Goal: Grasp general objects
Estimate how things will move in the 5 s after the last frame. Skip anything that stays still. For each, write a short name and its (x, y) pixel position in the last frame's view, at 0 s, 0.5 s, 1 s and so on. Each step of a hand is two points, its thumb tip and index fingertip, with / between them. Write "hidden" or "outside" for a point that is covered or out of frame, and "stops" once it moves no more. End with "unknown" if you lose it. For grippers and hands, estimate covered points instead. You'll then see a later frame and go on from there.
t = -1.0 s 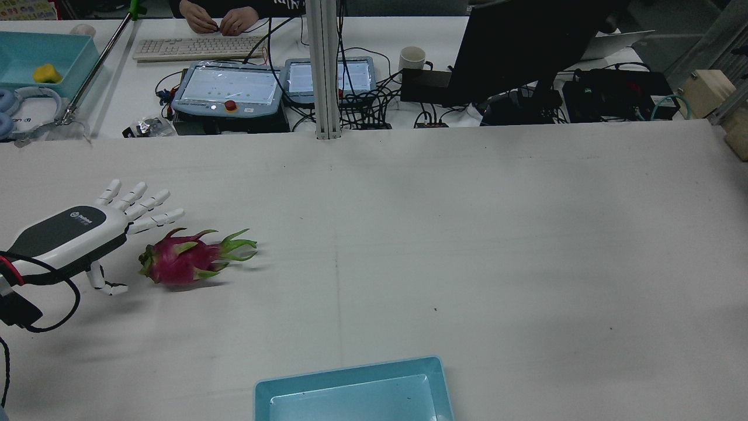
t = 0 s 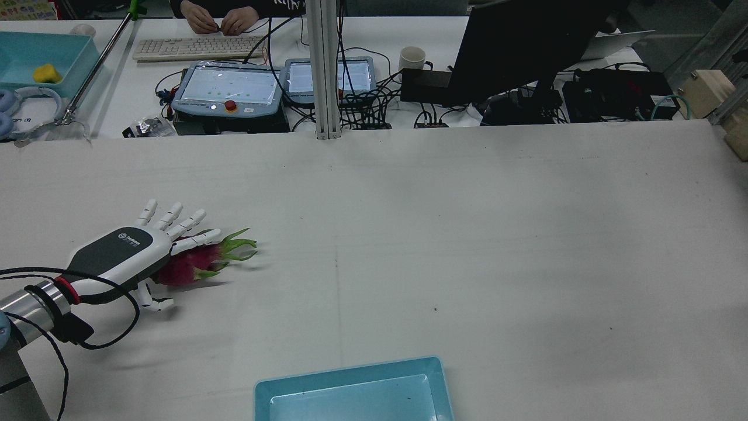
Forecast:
pink dragon fruit: (189, 258) (191, 267) (187, 276) (204, 270) (240, 254) (308, 259) (348, 287) (394, 374) (404, 389) (406, 393) hidden
white five-fingered robot hand: (172, 303)/(220, 233) (168, 302)/(216, 228) (160, 305)/(212, 234) (181, 302)/(226, 233) (224, 292)/(253, 226) (298, 299)/(328, 227) (335, 332)/(373, 253) (357, 409)/(418, 342) (364, 420)/(438, 344) (359, 408)/(433, 304) (334, 391)/(427, 290)

